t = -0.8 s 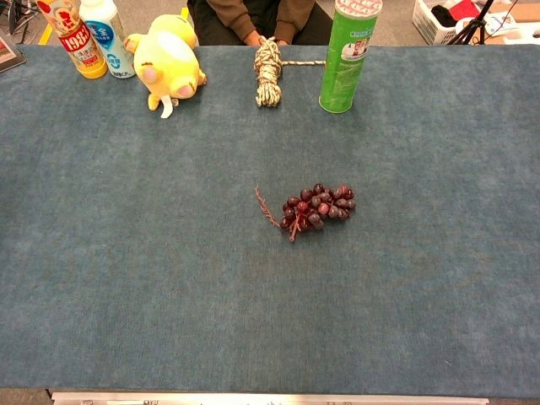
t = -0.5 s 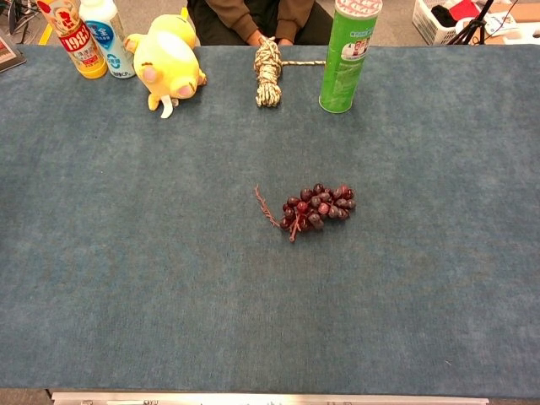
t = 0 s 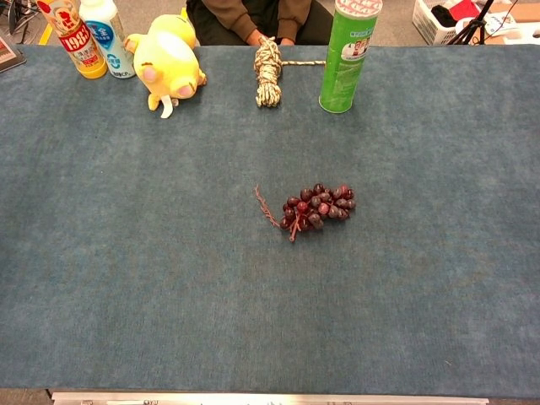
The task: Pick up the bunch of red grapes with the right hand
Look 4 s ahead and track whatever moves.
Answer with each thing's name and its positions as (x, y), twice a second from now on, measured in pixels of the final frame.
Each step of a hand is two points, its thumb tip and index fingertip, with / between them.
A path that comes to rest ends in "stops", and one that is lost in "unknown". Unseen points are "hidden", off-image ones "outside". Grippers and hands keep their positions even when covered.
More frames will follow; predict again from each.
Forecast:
left robot hand: outside outside (23, 84)/(89, 19) (104, 109)/(150, 13) (143, 109)/(191, 0) (191, 127)/(231, 13) (229, 139)/(261, 22) (245, 141)/(273, 24) (247, 141)/(275, 23)
right robot hand: outside (509, 164)/(528, 159) (441, 182)/(457, 178) (386, 190)/(401, 186) (335, 191)/(348, 186) (311, 193)/(324, 189) (295, 196)/(308, 192) (292, 198)/(305, 194) (292, 200)/(305, 196)

